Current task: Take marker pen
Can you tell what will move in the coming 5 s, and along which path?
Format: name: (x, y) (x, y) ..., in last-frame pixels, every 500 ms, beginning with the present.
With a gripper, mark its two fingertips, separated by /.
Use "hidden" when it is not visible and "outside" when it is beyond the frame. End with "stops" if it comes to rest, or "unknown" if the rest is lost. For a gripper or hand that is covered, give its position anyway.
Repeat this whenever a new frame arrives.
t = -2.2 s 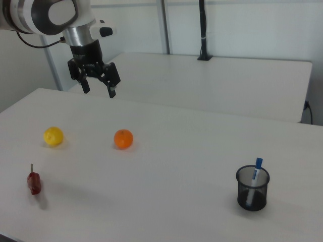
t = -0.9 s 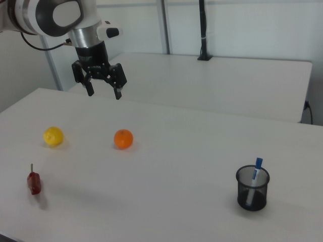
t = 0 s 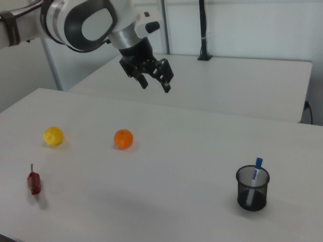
blue and white marker pen: (254, 183) (254, 183) (254, 183) (254, 183) (254, 183) (254, 183) (254, 182) (256, 178) (259, 175) (240, 158) (217, 138)
gripper: (168, 90)/(147, 87) (201, 100)/(183, 96) (229, 115)/(211, 110) (246, 130)/(229, 123) (255, 144)/(237, 137) (265, 156)/(248, 149) (269, 163)/(252, 156) (267, 163)/(261, 160) (268, 157)/(264, 156) (272, 130)/(268, 129) (261, 99)/(257, 98)

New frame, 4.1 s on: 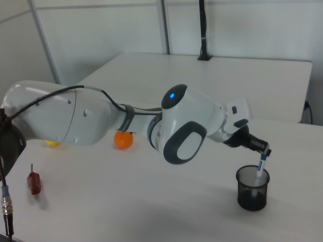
blue and white marker pen: (259, 174) (236, 154) (213, 134) (189, 116) (148, 122) (108, 128) (89, 136) (88, 142) (90, 145) (92, 147) (91, 147)
gripper: (269, 153)/(265, 151) (272, 124)/(268, 123) (252, 97)/(248, 96) (198, 97)/(194, 96) (148, 106)/(144, 105) (112, 111)/(108, 110) (96, 123)/(93, 122) (100, 130)/(97, 129) (101, 134)/(97, 133) (106, 135)/(96, 134) (111, 134)/(92, 131)

